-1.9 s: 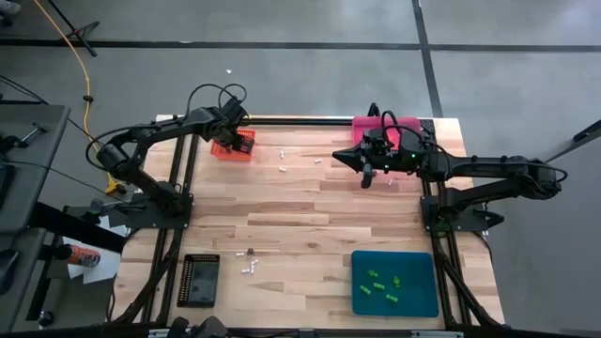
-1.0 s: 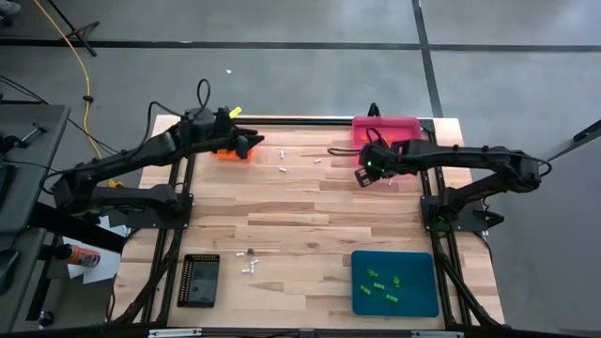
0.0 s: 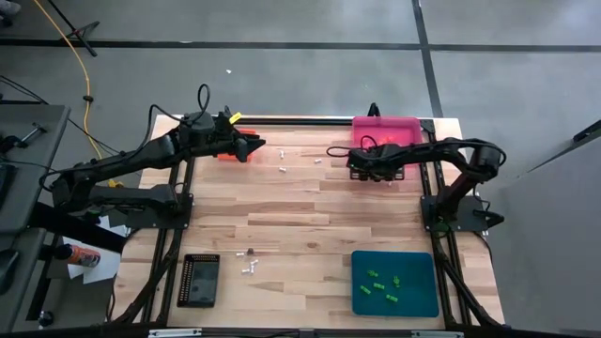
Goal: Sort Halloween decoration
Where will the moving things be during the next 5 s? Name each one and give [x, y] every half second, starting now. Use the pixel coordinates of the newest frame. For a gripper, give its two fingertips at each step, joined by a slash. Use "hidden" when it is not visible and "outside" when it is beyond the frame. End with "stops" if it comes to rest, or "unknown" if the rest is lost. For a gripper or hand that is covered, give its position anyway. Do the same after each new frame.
small dark spider decoration: hidden hidden hidden hidden [303, 154] [302, 160] [303, 164] [303, 165] [303, 166] [304, 165] [306, 161]
robot's left gripper: [259, 138]/[265, 142] [259, 138]/[265, 142] [259, 138]/[265, 142] [259, 138]/[265, 142] [270, 138]/[273, 148] [289, 148]/[292, 163] [303, 147]/[306, 162] [309, 157]/[311, 172] [311, 161]/[312, 170] [311, 163]/[312, 166] [309, 159]/[310, 163]
robot's right gripper: [368, 175]/[381, 176] [370, 174]/[375, 174] [369, 176]/[374, 176] [346, 175]/[350, 173] [305, 155]/[307, 150] [303, 159]/[304, 155] [305, 165]/[306, 162] [304, 168]/[305, 165] [304, 169]/[305, 166] [304, 170]/[305, 167] [313, 162]/[316, 153]

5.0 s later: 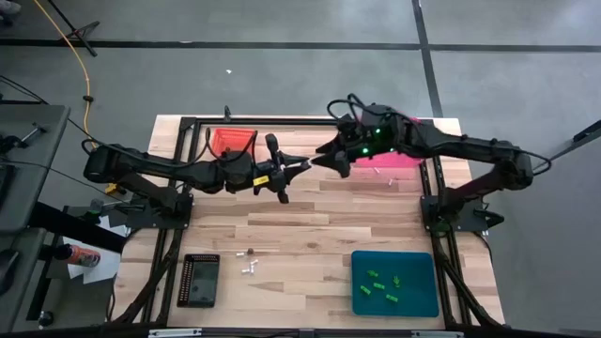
small dark spider decoration: [306, 161] [280, 154] [269, 154] [264, 156] hidden hidden hidden hidden [239, 140] stops
robot's left gripper: [309, 159]/[310, 163] [277, 144]/[278, 147] [261, 150]/[260, 152] [265, 154]/[265, 156] [246, 108]/[249, 109] [233, 139]/[236, 140] [230, 145]/[235, 147] [235, 141]/[245, 144] [231, 111]/[240, 115] stops
robot's right gripper: [313, 162]/[316, 153] [345, 157]/[353, 147] [331, 157]/[335, 143] [320, 169]/[322, 152] stops

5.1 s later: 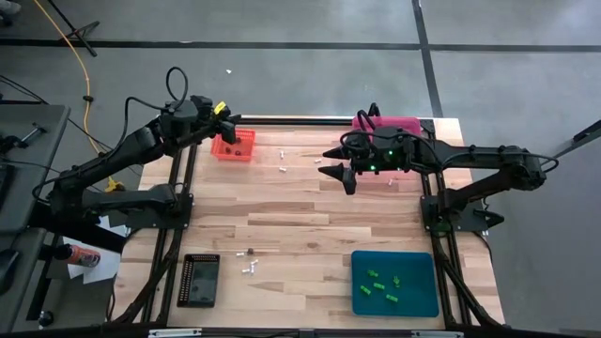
robot's left gripper: [230, 112]/[239, 116] [233, 114]/[241, 118] [238, 109]/[246, 117] [243, 200]/[246, 208] [244, 238]/[241, 251] [250, 247]/[246, 259] [252, 245]/[248, 256] [251, 245]/[247, 257] [252, 245]/[249, 257] [251, 248]/[250, 253] [252, 249]/[251, 252]
robot's right gripper: [320, 169]/[324, 156] [320, 165]/[325, 152] [322, 153]/[330, 141] [323, 152]/[331, 140] [326, 145]/[335, 134] stops

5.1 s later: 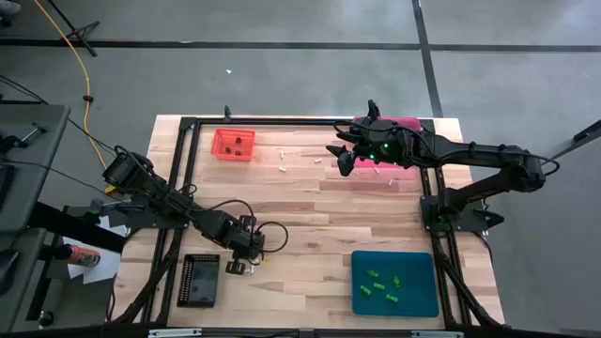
small dark spider decoration: hidden hidden [284, 176] [284, 153] [284, 145] hidden hidden hidden hidden hidden hidden
robot's left gripper: [252, 249]/[252, 252] [258, 232]/[258, 235] [284, 175]/[285, 178] [285, 142]/[285, 146] [284, 140]/[285, 144] [246, 104]/[249, 106] [227, 147]/[231, 148] [228, 149]/[232, 150] [232, 143]/[242, 146] [254, 118]/[261, 124] [258, 158]/[262, 169]

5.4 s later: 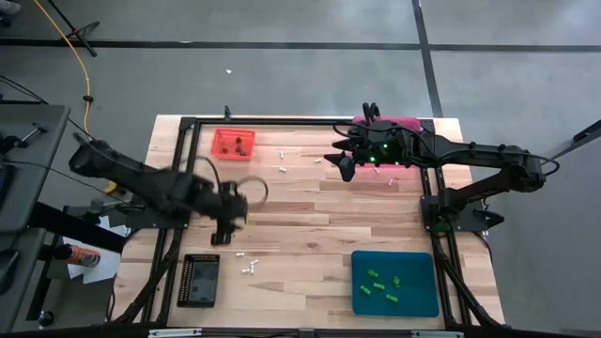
robot's left gripper: [241, 213]/[240, 226] [240, 247]/[237, 260] [239, 246]/[238, 259] [239, 248]/[239, 257] [240, 250]/[240, 250] [240, 250]/[240, 250] [240, 250]/[240, 250] [240, 250]/[240, 250] [240, 250]/[240, 250] [246, 239]/[246, 239] [273, 210]/[273, 210]

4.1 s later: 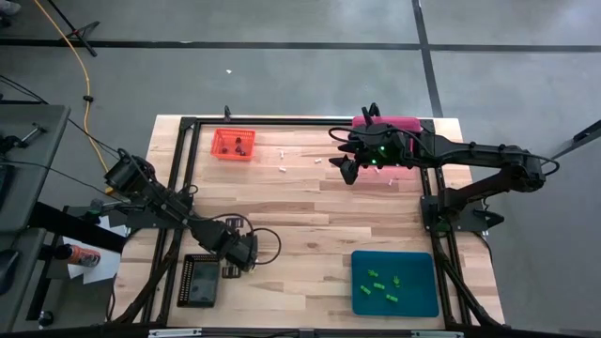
robot's left gripper: [241, 249]/[241, 249] [249, 235]/[249, 235] [280, 203]/[280, 203] [296, 163]/[296, 163] [277, 143]/[277, 143] [280, 152]/[280, 152] [278, 169]/[278, 169] [243, 263]/[243, 263] [194, 296]/[194, 296] [195, 295]/[195, 296] [197, 286]/[197, 296]
robot's right gripper: [331, 160]/[339, 149] [331, 160]/[339, 149] [331, 160]/[339, 149] [331, 160]/[339, 149] [324, 157]/[329, 145] [310, 161]/[310, 161] [309, 173]/[309, 173] [316, 184]/[316, 184] [317, 181]/[317, 181] [317, 174]/[317, 174] [317, 174]/[317, 174]

